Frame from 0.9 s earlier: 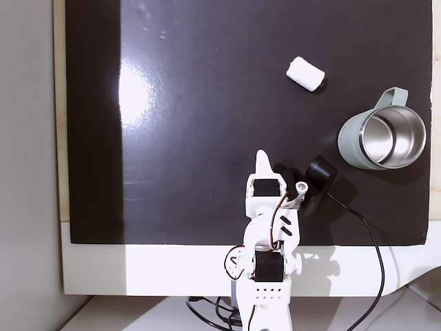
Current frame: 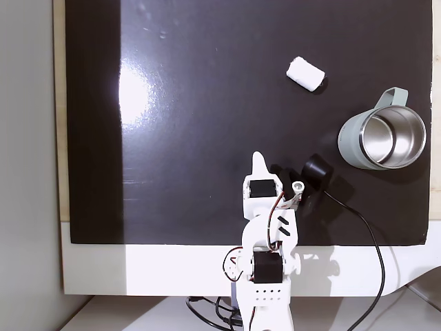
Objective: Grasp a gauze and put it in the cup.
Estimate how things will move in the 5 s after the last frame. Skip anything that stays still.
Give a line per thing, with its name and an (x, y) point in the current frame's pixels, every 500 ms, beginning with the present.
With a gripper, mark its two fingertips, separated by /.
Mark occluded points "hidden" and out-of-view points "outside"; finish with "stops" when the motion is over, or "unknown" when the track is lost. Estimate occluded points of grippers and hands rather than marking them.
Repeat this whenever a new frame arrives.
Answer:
white gauze roll: (305, 74) (305, 74) (305, 74) (305, 74) (305, 74) (305, 74) (305, 74) (304, 75) (304, 75) (341, 91) (387, 112)
gripper: (259, 152)/(259, 152) (267, 125)/(267, 125) (288, 95)/(299, 74) (300, 84)/(319, 54) (295, 86)/(312, 59) (295, 87)/(311, 61) (292, 91)/(303, 74) (293, 91)/(296, 86) (295, 78)/(299, 73) (307, 70)/(311, 65) (381, 100)/(386, 96)

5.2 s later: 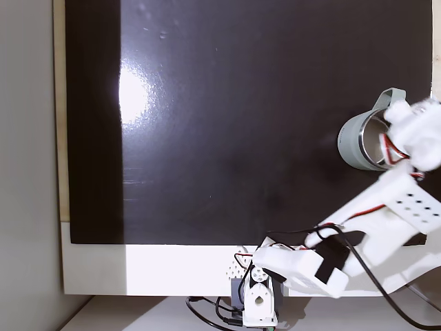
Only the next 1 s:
white gauze roll: (405, 120) (409, 137) (395, 134)
gripper: (403, 119)/(408, 114) (405, 135)/(410, 131) (389, 137)/(403, 124)

